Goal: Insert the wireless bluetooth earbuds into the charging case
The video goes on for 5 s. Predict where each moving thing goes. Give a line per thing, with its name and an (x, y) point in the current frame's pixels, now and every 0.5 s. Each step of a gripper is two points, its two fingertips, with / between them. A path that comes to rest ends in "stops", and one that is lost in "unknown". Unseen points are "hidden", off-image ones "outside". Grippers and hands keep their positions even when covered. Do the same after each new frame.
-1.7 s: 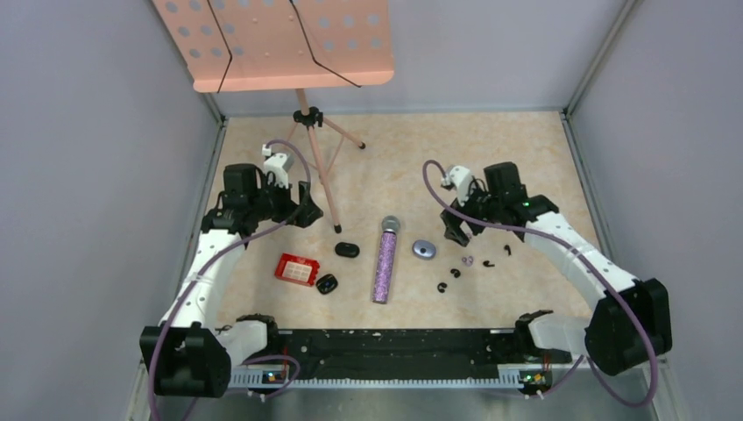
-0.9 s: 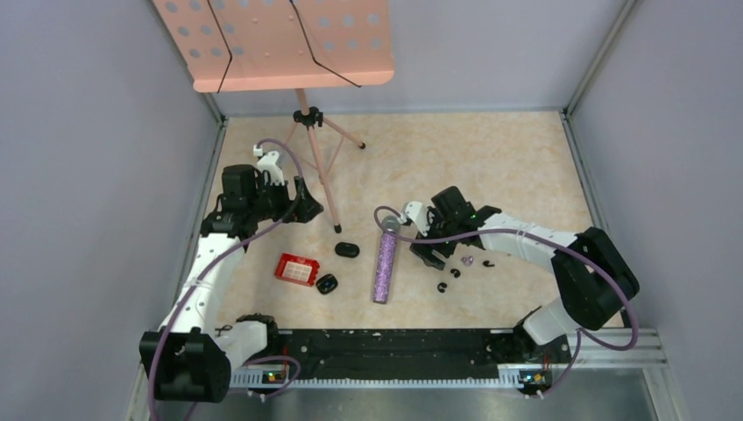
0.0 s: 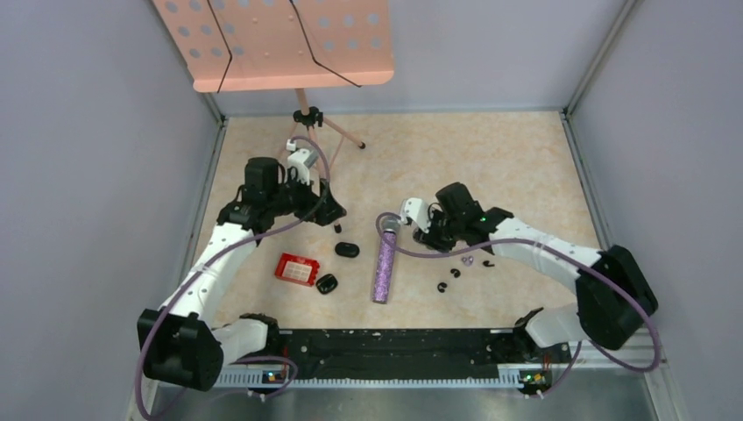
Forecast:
lavender earbud charging case: (421, 236) (406, 183) (400, 158) (399, 150) (400, 149) (396, 162) (393, 182) stops
robot's left gripper: (324, 203)/(345, 212) (366, 167)/(380, 178) (381, 163)/(389, 172) (393, 157)/(398, 164) (397, 155)/(400, 160) (395, 173)/(397, 179) (389, 185)/(391, 194) stops
robot's right gripper: (428, 244)/(432, 230) (415, 190)/(420, 174) (407, 165)/(413, 149) (402, 161)/(407, 145) (402, 158)/(407, 142) (412, 168)/(426, 132) (405, 202)/(407, 178) (396, 197)/(396, 184) (396, 191)/(397, 182) (394, 191)/(398, 173) (395, 180)/(401, 165)

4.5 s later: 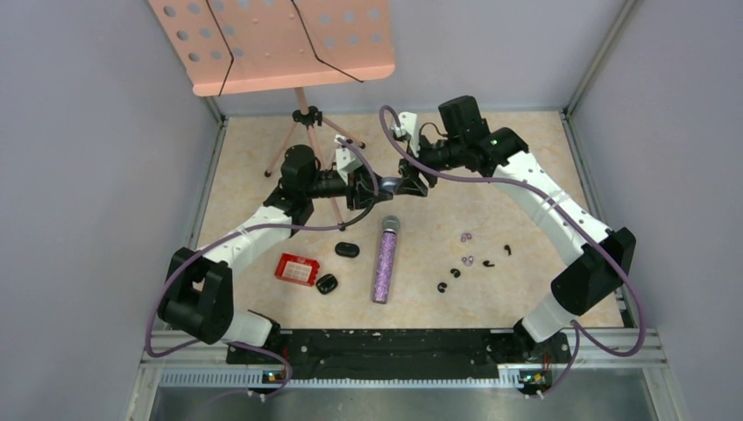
lavender earbud charging case: (392, 184) (393, 183) (391, 184) (386, 186) (376, 185) (371, 185) (369, 185) stops
robot's left gripper: (391, 186)/(393, 196) (390, 184)/(392, 194) (391, 189)/(393, 198) (382, 195)/(386, 201) (375, 191)/(379, 197) (369, 194)/(373, 198) stops
robot's right gripper: (394, 191)/(398, 173) (395, 178)/(401, 162) (395, 176)/(402, 158) (444, 208)/(450, 198) (460, 229)/(463, 223) (462, 229)/(463, 223) (464, 231)/(465, 225) (464, 236)/(466, 231) (466, 244)/(467, 238) (465, 236)/(467, 228) (475, 245)/(478, 235)

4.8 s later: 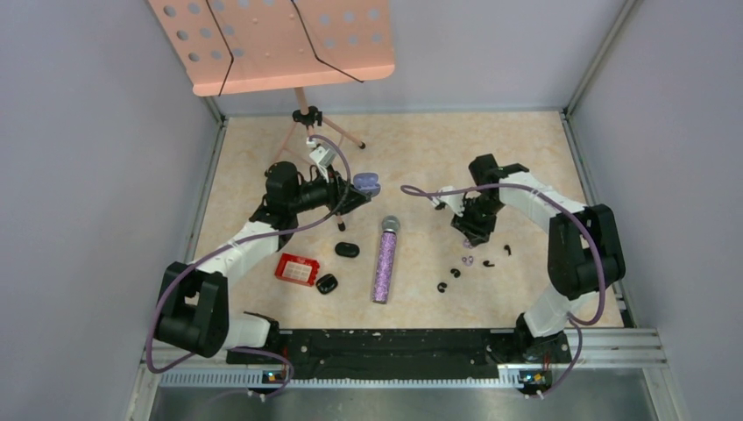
purple earbud: (468, 243) (468, 243) (467, 243) (466, 242) (466, 242) (466, 242) (467, 245) (466, 235) (458, 213) (453, 206) (453, 206)
robot's right gripper: (473, 244)/(476, 234) (475, 243)/(477, 233) (468, 246)/(470, 236) (458, 241)/(460, 232) (459, 239)/(460, 234) (462, 238)/(463, 234) (465, 241)/(466, 238) (466, 240)/(466, 239) (445, 179)/(446, 179) (451, 187)/(451, 187) (452, 209)/(452, 208)

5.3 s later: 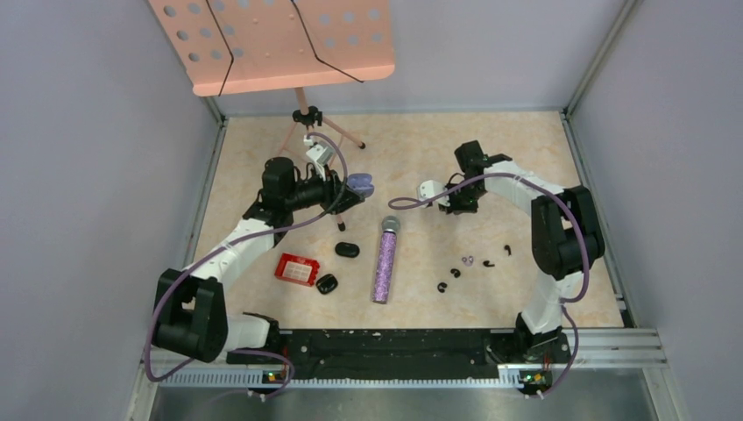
lavender earbud charging case: (360, 184) (359, 184) (358, 184) (356, 184) (359, 185) (368, 195) (380, 204) (382, 202) stops
purple earbud: hidden hidden hidden hidden hidden (417, 192) (393, 206) (391, 205) (390, 203) stops
robot's left gripper: (358, 193)/(364, 197) (357, 194)/(363, 197) (357, 193)/(362, 197) (356, 193)/(361, 197) (357, 194)/(362, 199) (365, 201)/(366, 210) (377, 209)/(377, 219) (382, 201)/(382, 211) stops
robot's right gripper: (455, 214)/(455, 212) (454, 214)/(454, 211) (452, 211)/(451, 206) (453, 213)/(452, 209) (445, 201)/(445, 200) (419, 196)/(419, 195) (395, 206)/(395, 206) (392, 206)/(392, 205) stops

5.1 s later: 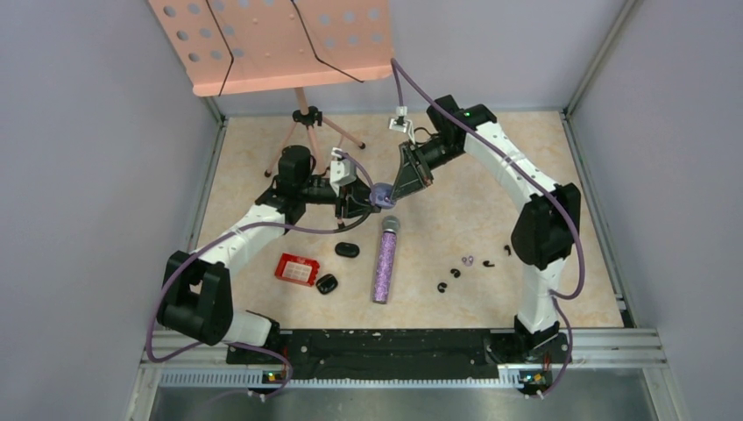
robot's right gripper: (390, 200)/(389, 199) (386, 190)/(387, 188) (398, 184)/(398, 181) (407, 188)/(407, 184) (396, 192)/(396, 187) (396, 189)/(396, 185) (390, 191)/(390, 189) (387, 192)/(388, 187) (409, 179)/(412, 170) (402, 189)/(405, 180) (397, 190)/(400, 182)

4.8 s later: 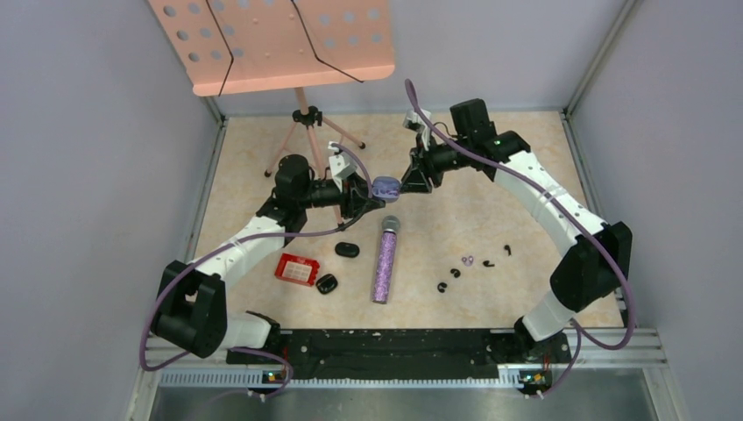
lavender earbud charging case: (387, 188) (385, 188) (381, 192) (375, 191) (374, 191) (373, 192) (368, 191) (363, 191) (354, 191) stops
purple earbud: (392, 192) (392, 192) (387, 195) (381, 194) (380, 194) (379, 195) (374, 195) (369, 194) (359, 194) stops
purple earbud: (468, 261) (468, 261) (468, 261) hidden hidden hidden hidden (416, 236) (416, 236) hidden hidden
robot's left gripper: (383, 194)/(386, 203) (383, 194)/(385, 203) (378, 198)/(381, 206) (373, 197)/(377, 205) (372, 197)/(376, 205) (371, 198)/(375, 205) (369, 198)/(373, 205) (365, 197)/(369, 204) (352, 200)/(357, 204) stops
robot's right gripper: (398, 190)/(401, 182) (402, 191)/(406, 183) (448, 243)/(448, 241) (474, 274)/(474, 272) (475, 269)/(474, 265) (464, 267)/(463, 262) (432, 237)/(433, 231) (421, 223)/(423, 221) (411, 233)/(412, 232) (413, 241)/(415, 239) (416, 240)/(419, 237)

